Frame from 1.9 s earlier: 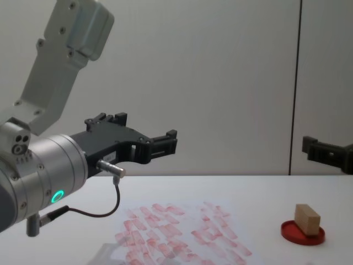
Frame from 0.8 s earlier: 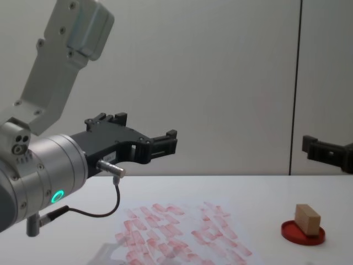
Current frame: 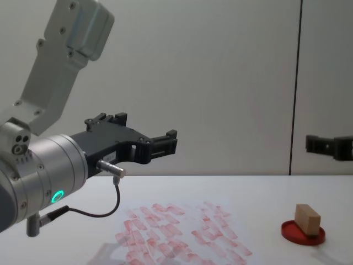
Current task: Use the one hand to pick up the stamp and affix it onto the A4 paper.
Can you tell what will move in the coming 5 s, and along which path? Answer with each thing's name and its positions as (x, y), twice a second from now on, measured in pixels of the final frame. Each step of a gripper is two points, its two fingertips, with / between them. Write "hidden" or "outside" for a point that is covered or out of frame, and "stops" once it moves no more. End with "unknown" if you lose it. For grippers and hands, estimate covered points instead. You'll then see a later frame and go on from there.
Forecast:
wooden block stamp: (308, 220) (308, 220) (308, 220) (308, 221) (310, 221) (311, 222) (307, 193) (284, 145) (255, 157) (240, 179) (236, 198)
robot's right gripper: (298, 148)/(348, 144) (284, 174)/(332, 171) (279, 196)/(324, 195) (289, 210)/(312, 209) (294, 218)/(304, 217) (296, 222)/(307, 221) (294, 194)/(304, 193) (272, 135)/(282, 133) (239, 142)/(248, 141) (223, 188)/(233, 186) (218, 205)/(227, 203)

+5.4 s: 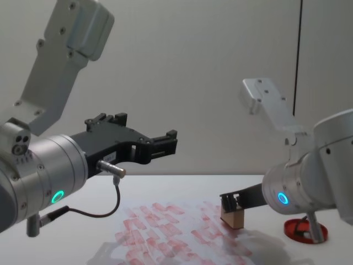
wooden block stamp: (232, 214) (232, 217) (232, 220) (233, 216) (237, 181) (241, 147) (273, 137) (303, 157) (315, 189) (317, 211) (316, 221)
robot's right gripper: (218, 210)/(227, 208) (220, 218)/(228, 216) (219, 226)/(228, 223) (219, 230)/(228, 228) (220, 212)/(229, 210) (225, 148)/(234, 147) (257, 121)/(267, 120) (291, 153)/(301, 152) (303, 188)/(313, 186) (299, 208)/(314, 205) (285, 202)/(321, 196)

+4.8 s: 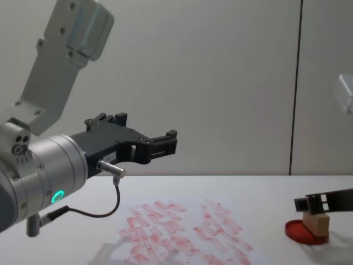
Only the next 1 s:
robot's right gripper: (291, 210)/(317, 205) (282, 182)/(329, 174) (297, 138)/(348, 127)

